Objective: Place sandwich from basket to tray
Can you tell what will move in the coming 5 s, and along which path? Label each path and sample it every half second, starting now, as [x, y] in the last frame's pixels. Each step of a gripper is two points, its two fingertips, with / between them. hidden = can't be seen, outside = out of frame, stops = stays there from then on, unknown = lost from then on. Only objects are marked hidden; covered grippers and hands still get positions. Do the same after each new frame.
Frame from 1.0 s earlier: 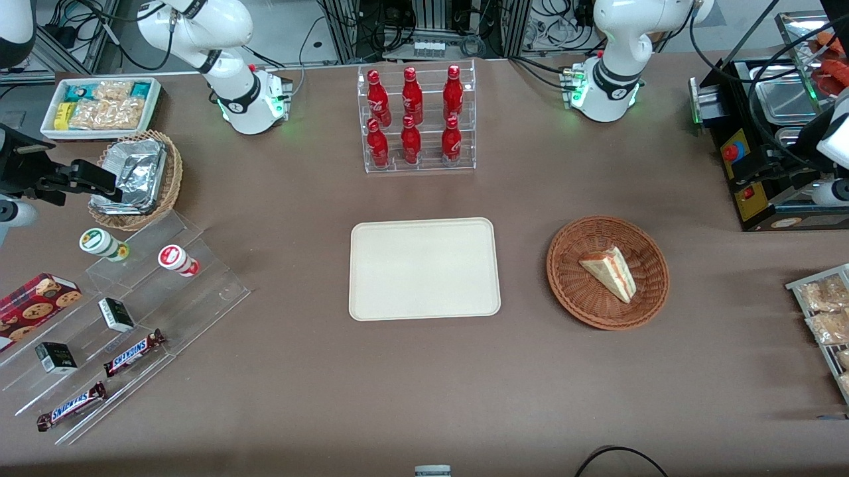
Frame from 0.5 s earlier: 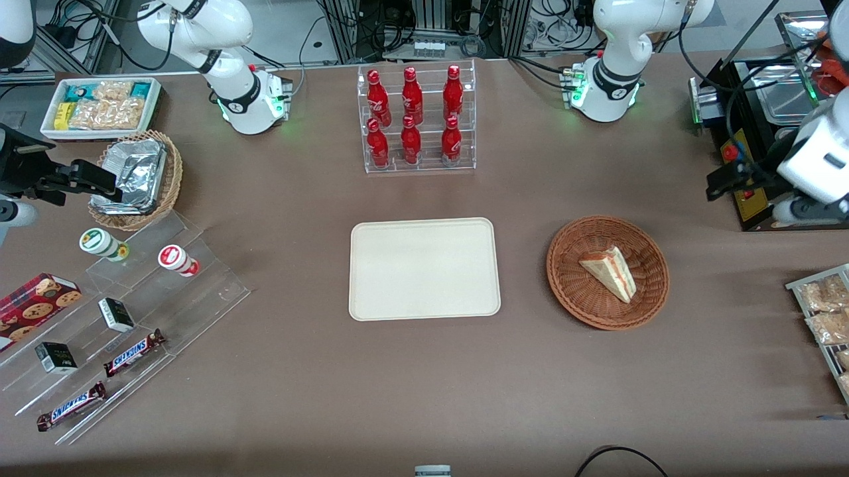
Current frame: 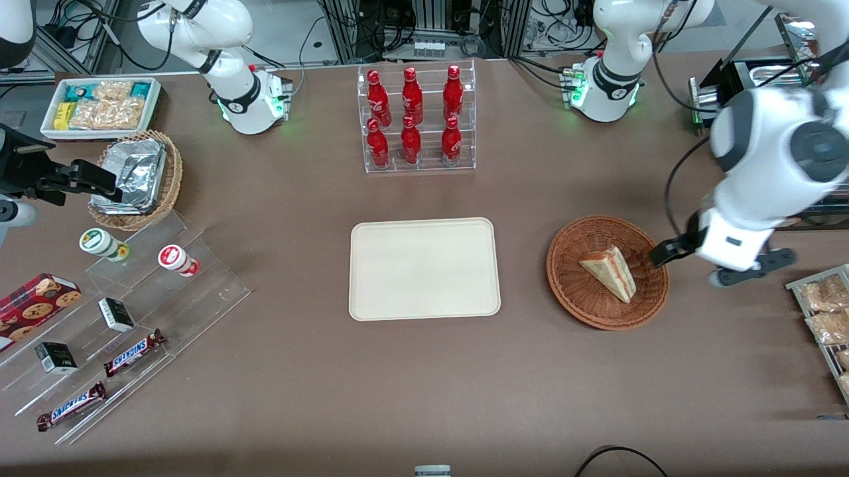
wrapped triangular sandwich: [609, 272] [609, 272] [609, 272] [619, 272] [567, 262] [498, 253] [440, 254] [418, 258] stops
gripper: [656, 263]/[696, 248] [613, 271]/[641, 250] [600, 271]/[620, 258] [616, 267]/[625, 261] [577, 246]/[585, 242] [487, 230]/[495, 229] [425, 237]/[432, 236] [414, 245]/[421, 244] [419, 249]/[426, 249] [414, 249]/[431, 249] [410, 248]/[446, 247]

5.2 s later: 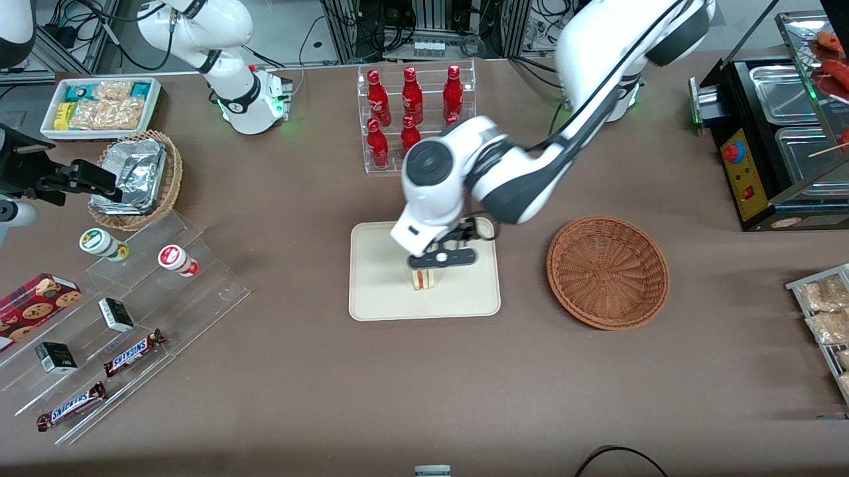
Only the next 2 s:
gripper: [424, 247]/[464, 243] [509, 233]/[555, 217] [600, 201]/[653, 190] [698, 177]/[755, 173] [725, 176]/[781, 173]

